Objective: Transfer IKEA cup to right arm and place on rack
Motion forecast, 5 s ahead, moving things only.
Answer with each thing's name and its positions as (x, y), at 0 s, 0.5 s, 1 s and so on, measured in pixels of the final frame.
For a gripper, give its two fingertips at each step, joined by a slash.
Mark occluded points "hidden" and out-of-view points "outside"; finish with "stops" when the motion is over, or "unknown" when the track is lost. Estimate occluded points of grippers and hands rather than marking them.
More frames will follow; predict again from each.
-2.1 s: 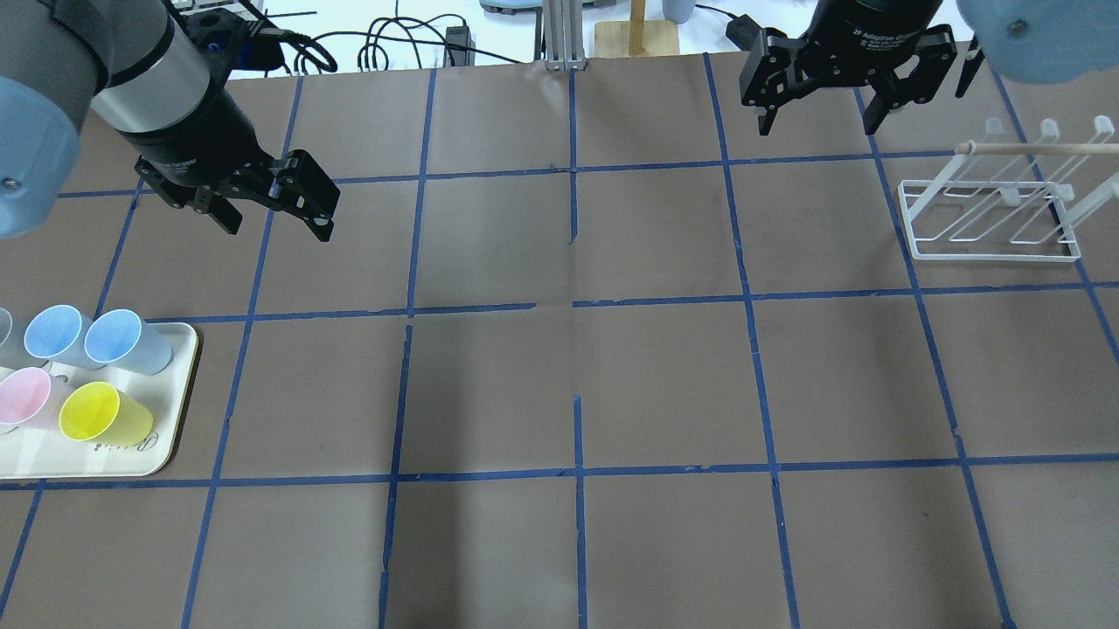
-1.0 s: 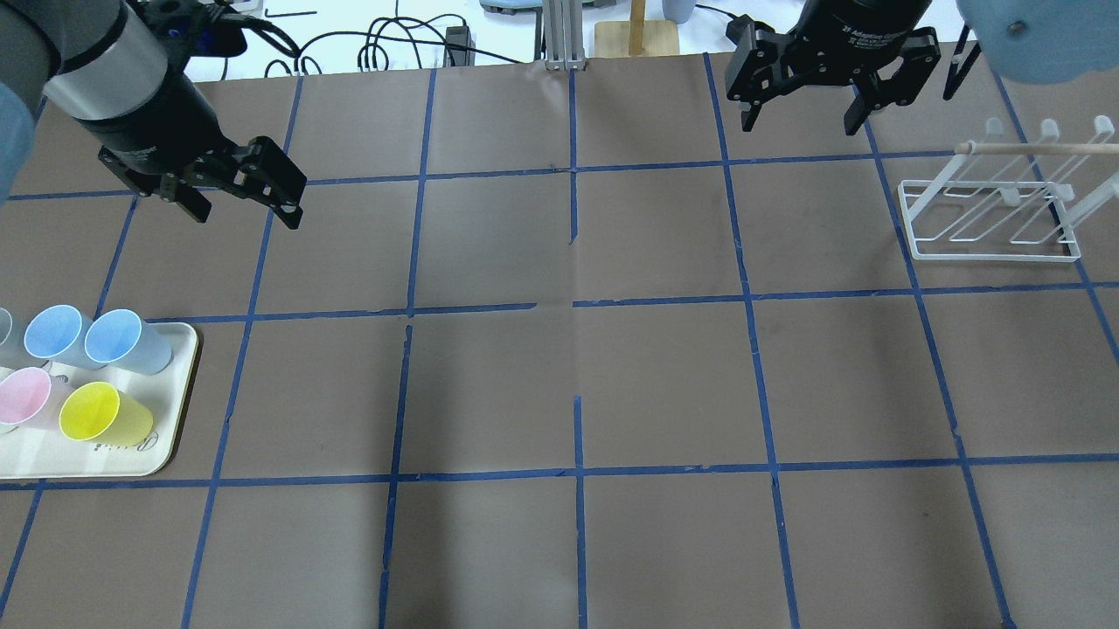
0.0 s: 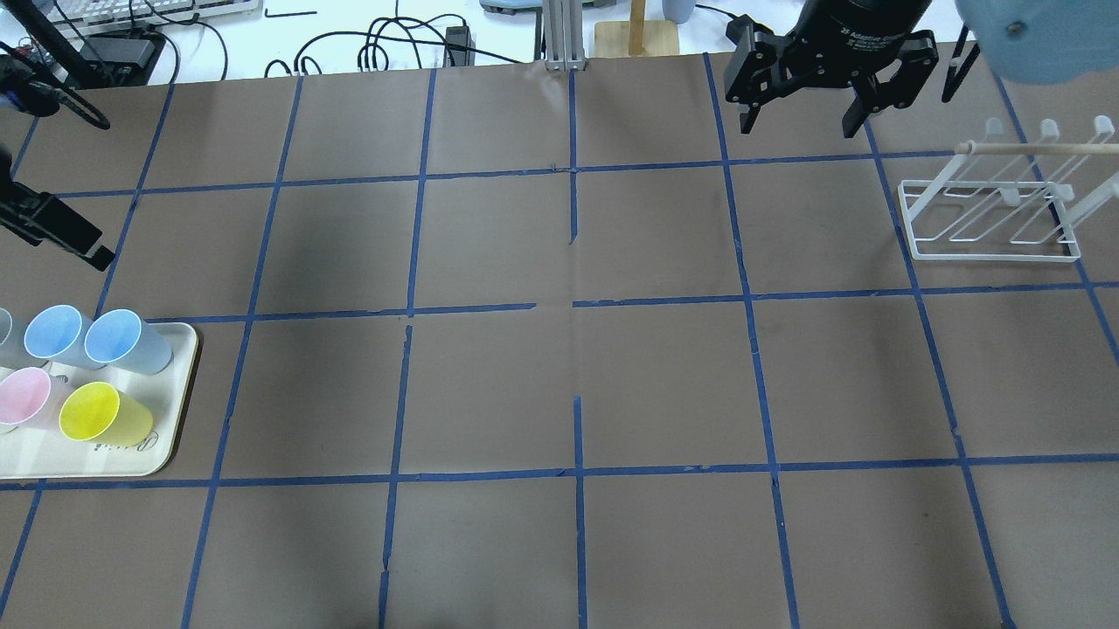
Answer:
light blue plastic cup: (128, 342) (128, 342) (128, 342) (128, 342) (128, 342) (128, 342) (128, 341) (126, 335) (155, 302) (246, 245) (371, 174)
robot's left gripper: (52, 242)/(114, 263) (35, 250)/(80, 282) (43, 271)/(76, 305) (58, 280)/(85, 315) (80, 292)/(103, 325) (95, 300)/(114, 330) (108, 312)/(119, 331) (118, 322)/(118, 323) (131, 296)/(132, 296) (226, 241)/(227, 242) (351, 182)/(352, 182)

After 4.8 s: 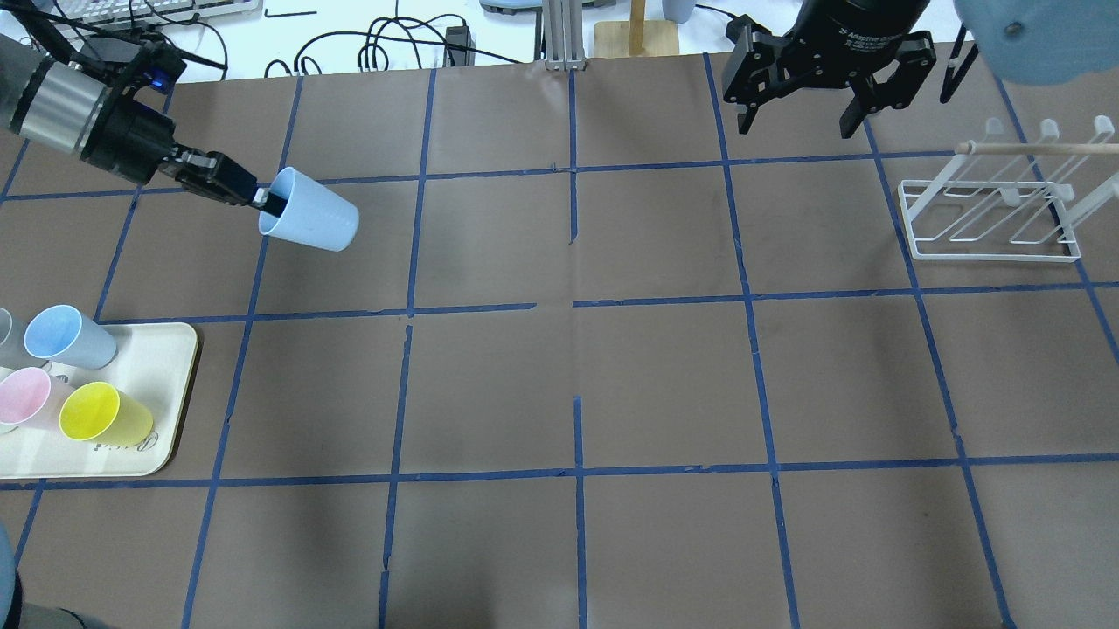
light blue plastic cup: (310, 211) (435, 135) (536, 90) (602, 81) (656, 76) (674, 74) (691, 72) stops
robot's left gripper: (293, 211)/(293, 211) (413, 151)/(414, 150) (516, 118)/(517, 116) (581, 117)/(581, 115) (634, 113)/(634, 111) (647, 115)/(647, 113) (664, 107)/(664, 105) (666, 111)/(666, 109) stops
robot's right gripper: (748, 126)/(841, 131) (760, 115)/(851, 127) (775, 74)/(837, 133) (748, 3)/(788, 87) (725, 17)/(755, 104) (712, 30)/(737, 121) (709, 36)/(734, 134) (709, 29)/(732, 133) (711, 0)/(726, 109) (710, 9)/(724, 116) (706, 29)/(720, 132)

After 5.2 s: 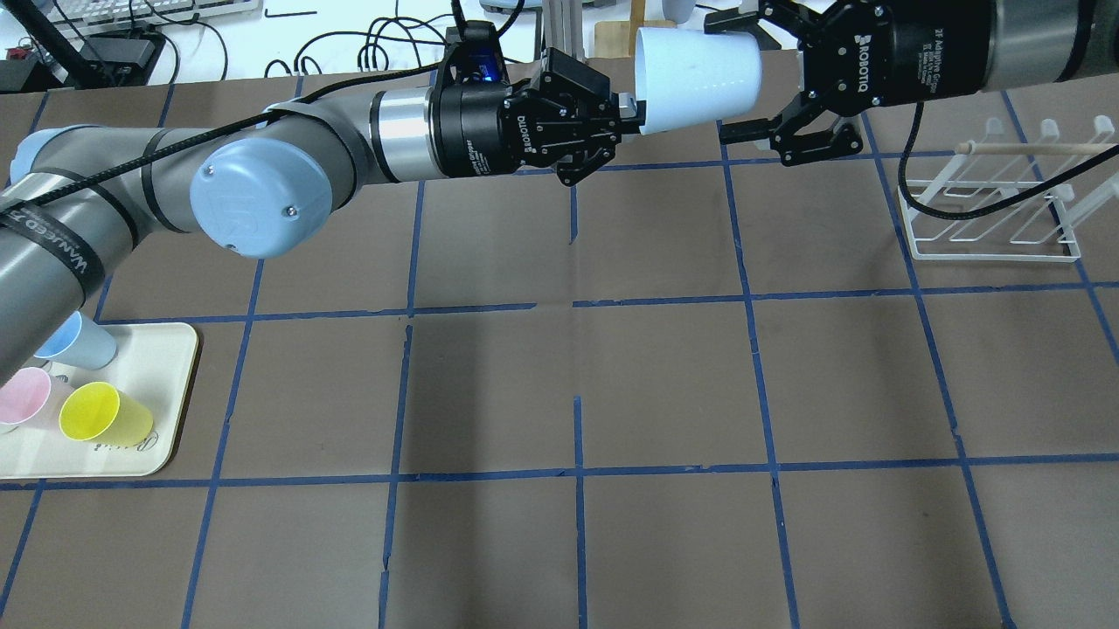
light blue plastic cup: (696, 79) (694, 80) (694, 80) (696, 77) (767, 117) (844, 160) (915, 184) (977, 180) (1039, 177) (1035, 181) (1023, 185)
robot's left gripper: (670, 117)/(670, 114) (669, 116)/(669, 114) (670, 115)/(670, 107) (663, 134)/(663, 75) (613, 173)/(621, 88) (490, 209)/(528, 153) (347, 222)/(412, 195) (242, 232)/(324, 223) (257, 239)/(342, 234) (285, 235)/(370, 229) (283, 231)/(367, 223)
robot's right gripper: (705, 30)/(719, 131) (703, 33)/(715, 123) (701, 36)/(712, 115) (704, 30)/(715, 109) (715, 49)/(735, 120) (802, 133)/(850, 167) (918, 171)/(983, 181) (986, 152)/(1054, 152) (1028, 155)/(1094, 155) (1020, 156)/(1084, 156) (1007, 162)/(1069, 163)

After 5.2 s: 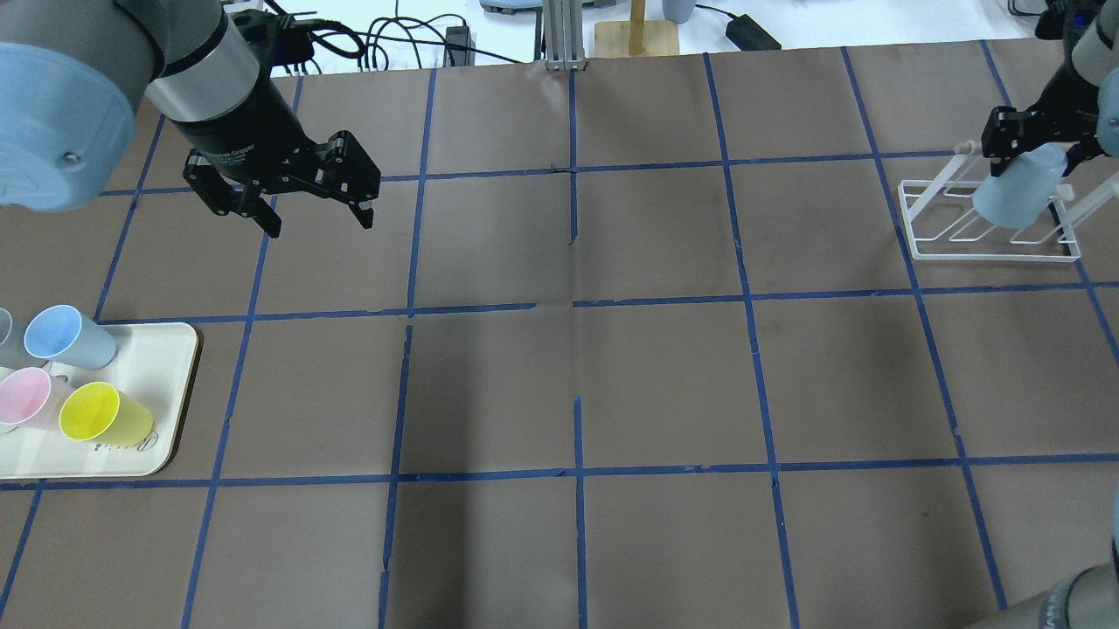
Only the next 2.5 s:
light blue plastic cup: (1019, 187) (1010, 197) (1000, 206) stops
robot's left gripper: (287, 232)/(370, 223) (287, 233)/(370, 222) (273, 232)/(356, 224) (257, 234)/(343, 231) stops
robot's right gripper: (1001, 166)/(1062, 167) (993, 174)/(1052, 175) (991, 155)/(1074, 155) (1015, 141)/(1106, 141) (1027, 136)/outside (876, 167)/(978, 164)

